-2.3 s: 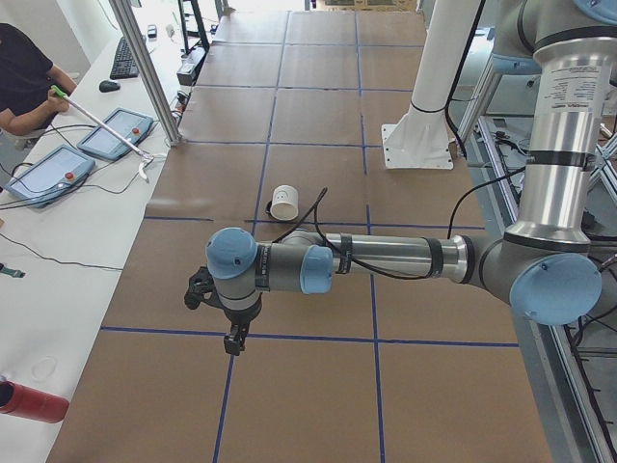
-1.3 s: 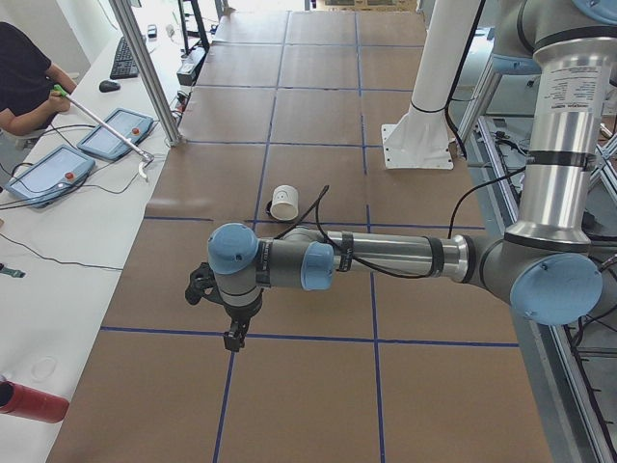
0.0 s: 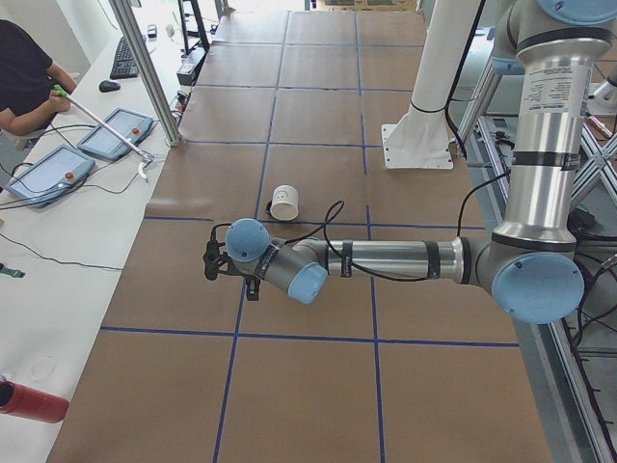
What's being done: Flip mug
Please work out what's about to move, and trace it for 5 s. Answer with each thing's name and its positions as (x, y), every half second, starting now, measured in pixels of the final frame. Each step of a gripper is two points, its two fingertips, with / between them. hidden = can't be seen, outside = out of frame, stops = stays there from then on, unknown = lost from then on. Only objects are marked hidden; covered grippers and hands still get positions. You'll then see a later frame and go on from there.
white mug with black handle: (283, 203) (283, 203) (283, 203) (283, 203) (283, 203) (283, 203) (282, 199) (278, 190) (275, 181) (268, 162) (261, 138)
robot's left gripper: (254, 290)/(255, 258) (252, 273)/(251, 242) (253, 240)/(252, 212) (267, 219)/(262, 192) (276, 213)/(270, 189) (275, 208)/(270, 185) (280, 207)/(275, 184) (278, 196)/(276, 188) (271, 174)/(270, 172) (258, 151)/(257, 149) (260, 129)/(259, 128)

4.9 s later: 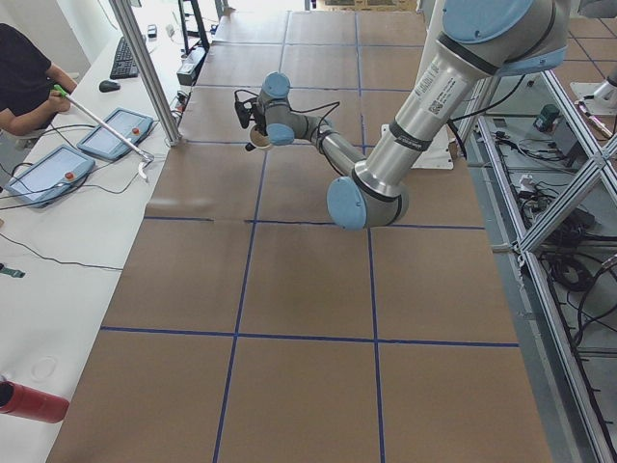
white mug with black handle: (259, 138) (273, 137) (287, 137) (291, 136) stops
robot's left gripper: (258, 131)/(257, 129) (280, 130)/(279, 129) (286, 133)/(285, 132) (288, 131)/(288, 130) (290, 131)/(289, 130) (293, 132)/(290, 123) (286, 124)/(286, 110) (261, 146)/(266, 130) (241, 209)/(252, 188) (232, 305)/(249, 275) (249, 352)/(262, 317)

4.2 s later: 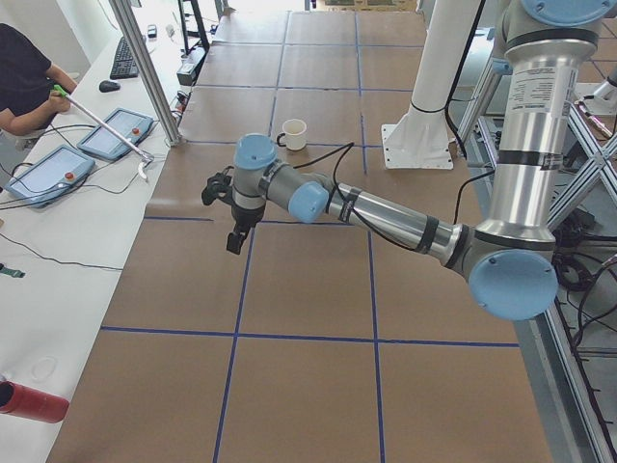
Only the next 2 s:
robot's left gripper: (236, 253)/(251, 228) (237, 338)/(253, 304) (260, 359)/(270, 323) (267, 364)/(276, 328) (266, 365)/(276, 329)

